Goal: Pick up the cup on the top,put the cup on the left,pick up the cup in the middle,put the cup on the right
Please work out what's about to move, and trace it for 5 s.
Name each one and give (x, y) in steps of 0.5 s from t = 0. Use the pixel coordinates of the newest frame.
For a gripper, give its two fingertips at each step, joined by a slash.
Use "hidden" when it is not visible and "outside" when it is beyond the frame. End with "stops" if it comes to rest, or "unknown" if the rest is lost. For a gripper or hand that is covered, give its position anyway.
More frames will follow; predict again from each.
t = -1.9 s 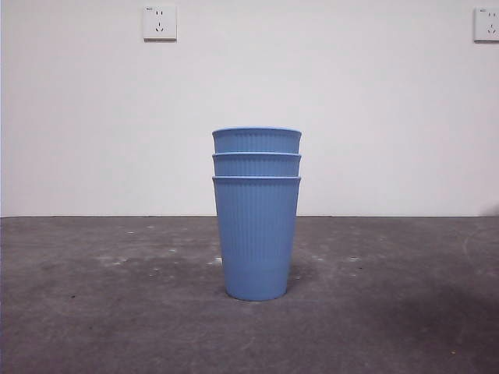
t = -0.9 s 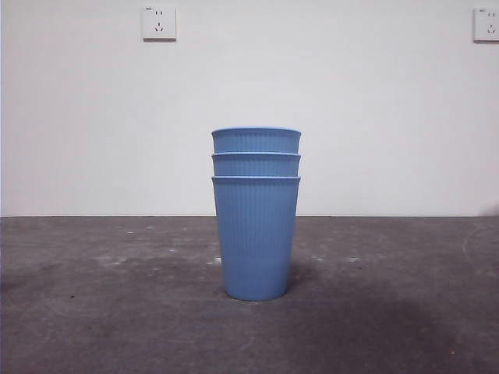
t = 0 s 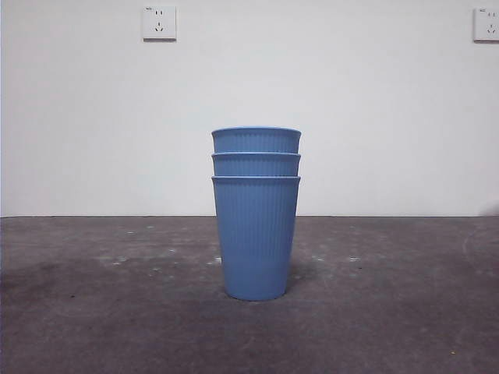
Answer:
blue ribbed cup: (257, 187) (257, 187) (257, 187) (257, 187) (257, 187) (257, 187) (257, 187) (256, 187) (255, 183) (250, 122) (186, 57)
left gripper: outside outside outside (118, 44)/(156, 0) (162, 111)/(216, 82) (196, 154)/(247, 138) (206, 154)/(236, 143) (215, 150)/(227, 146) (217, 143)/(224, 141) (211, 91)/(218, 89) outside

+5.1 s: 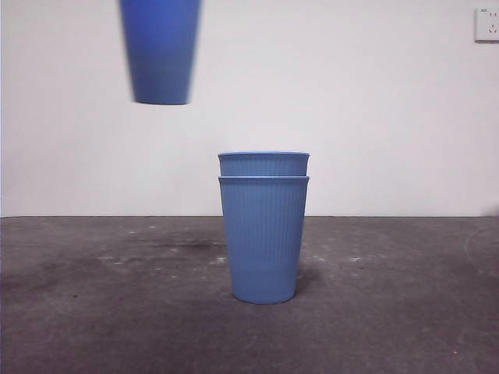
blue ribbed cup: (160, 41) (128, 172) (127, 222) stops
blue ribbed cup: (263, 212) (263, 212) (263, 212) (263, 212) (263, 212) (263, 212) (263, 212) (264, 187) (303, 92) (349, 118) (357, 203)
left gripper: outside (101, 137)/(107, 135) (101, 186)/(109, 184) (85, 161)/(116, 154) outside outside outside outside outside outside outside
right gripper: outside (486, 21)/(489, 24) (479, 35)/(481, 39) (442, 32)/(447, 36) (308, 113)/(349, 132) (272, 155)/(305, 169) (285, 165)/(297, 172) (292, 145)/(298, 148) (296, 107)/(302, 110) (377, 153)/(382, 155) (376, 168)/(382, 169)

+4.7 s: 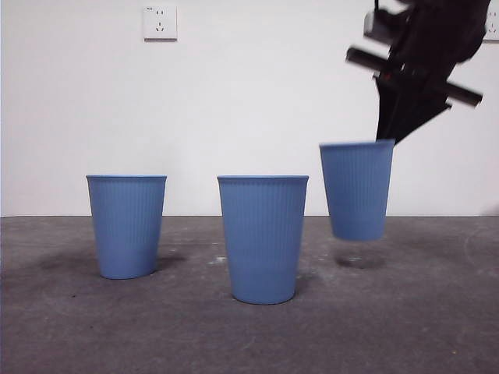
blue ribbed cup: (357, 189) (358, 215) (362, 223) stops
right gripper: (377, 153)/(382, 155) (376, 180)/(381, 182) (368, 154)/(403, 162) outside outside outside outside outside outside outside outside

